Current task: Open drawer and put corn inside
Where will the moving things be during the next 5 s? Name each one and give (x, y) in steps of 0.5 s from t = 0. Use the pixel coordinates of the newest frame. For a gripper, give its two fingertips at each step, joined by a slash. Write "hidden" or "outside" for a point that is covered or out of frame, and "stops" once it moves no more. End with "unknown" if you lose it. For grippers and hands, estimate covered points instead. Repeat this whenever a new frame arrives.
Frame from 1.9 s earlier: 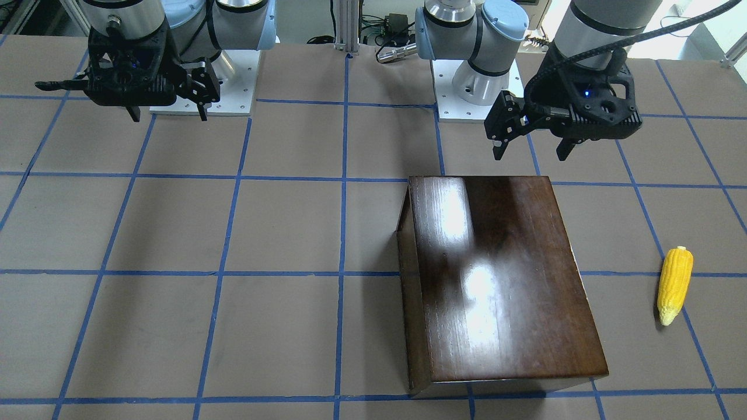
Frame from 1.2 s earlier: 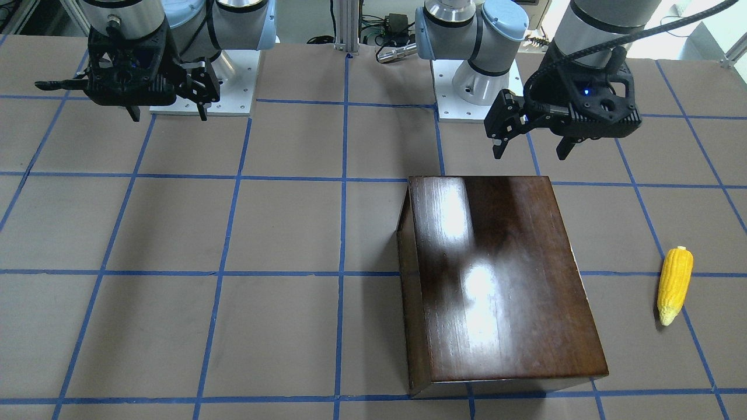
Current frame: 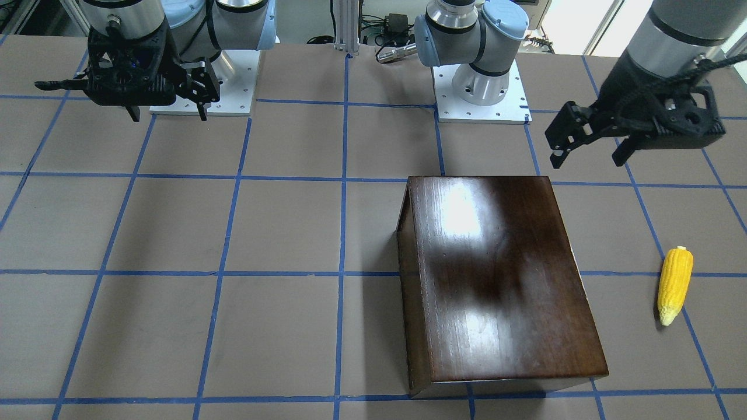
robot's left gripper: (615, 164)/(558, 165) (699, 175)/(644, 172) (704, 204)/(655, 199) (683, 242)/(640, 238) (652, 266)/(615, 263) (623, 276)/(591, 270) (607, 280)/(574, 273) (599, 283)/(567, 276) (595, 285)/(563, 278) (599, 284)/(568, 277) (613, 281)/(581, 276)

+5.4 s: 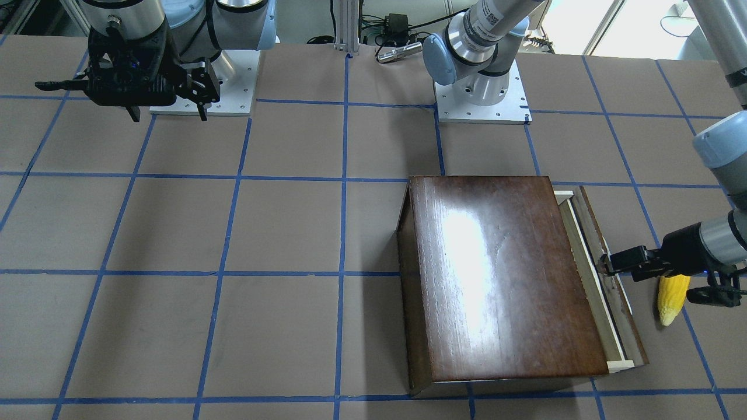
wooden drawer with pale interior: (547, 278) (566, 278) (575, 278) (581, 278) (588, 278) stops
robot's left gripper: (629, 277)/(598, 273) (646, 272)/(615, 268) (656, 269)/(626, 265) (661, 267)/(632, 263) (670, 265)/(640, 262) (697, 262)/(664, 259) (723, 259)/(683, 256) (725, 275)/(683, 270) (709, 284)/(668, 279) (696, 283)/(658, 278) (688, 283)/(651, 279)

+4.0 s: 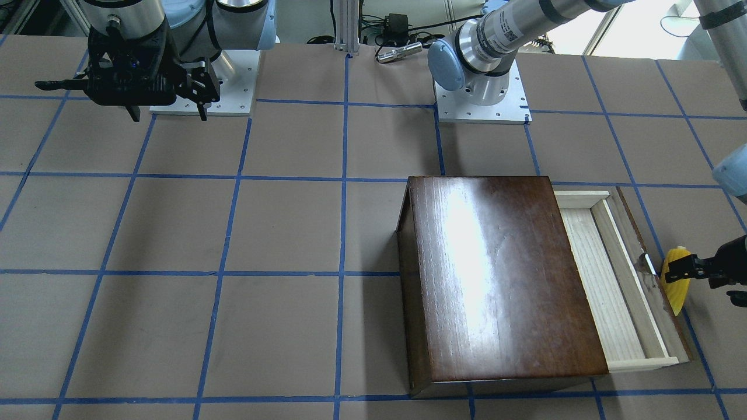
yellow corn cob: (675, 285) (675, 285) (675, 285) (675, 285) (677, 286) (691, 283) (709, 276) (702, 265) (696, 254) (649, 263) (634, 268)
robot's left gripper: (708, 284)/(667, 279) (696, 283)/(657, 278) (688, 283)/(651, 278) (685, 284)/(653, 281) (676, 284)/(658, 282) (679, 284)/(661, 282) (692, 275)/(691, 275) (703, 255)/(702, 255) (667, 256)/(665, 255) (621, 263)/(619, 263) (609, 268)/(606, 268)

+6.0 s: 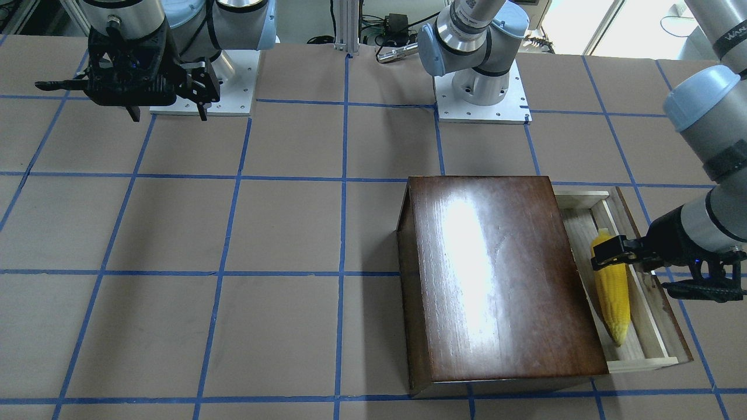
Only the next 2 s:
robot's left gripper: (640, 267)/(593, 265) (644, 256)/(596, 254) (624, 212)/(571, 211) (558, 184)/(501, 182) (537, 170)/(479, 166)

